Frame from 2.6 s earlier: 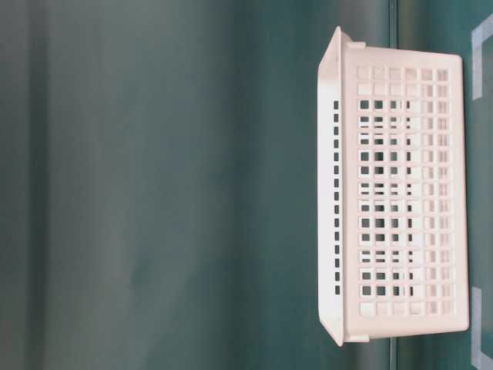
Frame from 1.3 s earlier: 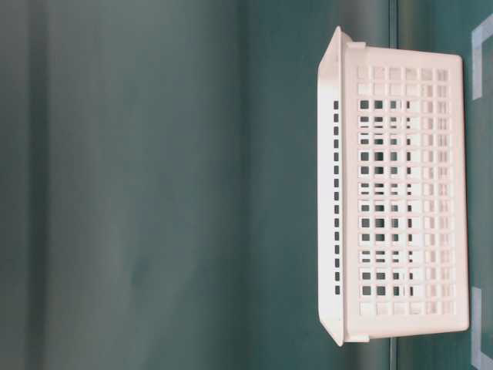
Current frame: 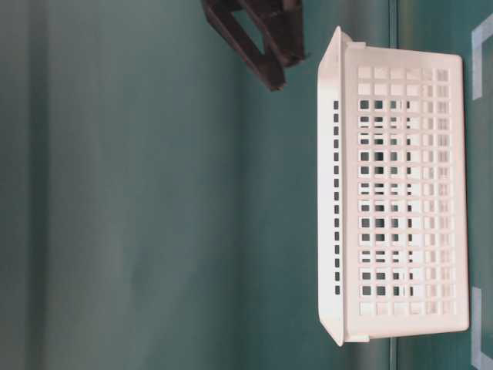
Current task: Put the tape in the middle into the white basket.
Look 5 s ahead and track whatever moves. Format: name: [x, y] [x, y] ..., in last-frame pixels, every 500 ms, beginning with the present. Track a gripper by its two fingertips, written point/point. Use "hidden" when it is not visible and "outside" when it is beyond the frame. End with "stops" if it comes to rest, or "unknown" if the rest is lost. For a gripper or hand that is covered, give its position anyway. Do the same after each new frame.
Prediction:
black robot gripper: [297, 62]/[279, 87] [373, 96]/[342, 117] [435, 121]/[395, 138] [478, 145]/[442, 156] [491, 166]/[477, 172] [491, 176]/[491, 180] outside outside outside outside outside

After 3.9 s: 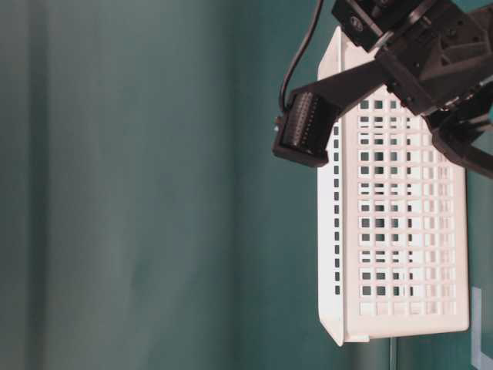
teal tape roll: hidden hidden hidden hidden [488, 197] [397, 196] [355, 194] [338, 189] [315, 176] [303, 161] [302, 144]
black robot gripper: outside outside outside outside [491, 216]/[482, 211] [404, 210]/[398, 204] [362, 207]/[358, 201] [344, 203]/[341, 196] [319, 191]/[318, 185] [305, 177]/[305, 172] [305, 160]/[306, 156]

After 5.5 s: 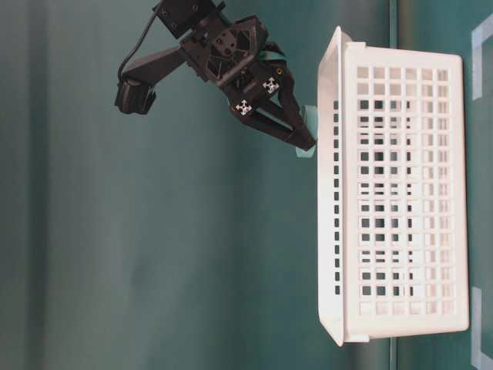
teal tape roll: [307, 132] [335, 132] [437, 133] stops
black robot gripper: [310, 147]/[311, 144] [307, 149]/[308, 144] [299, 158]/[299, 150] [295, 168]/[294, 160] [314, 146]/[304, 145] [298, 83]/[282, 97] outside outside outside outside outside

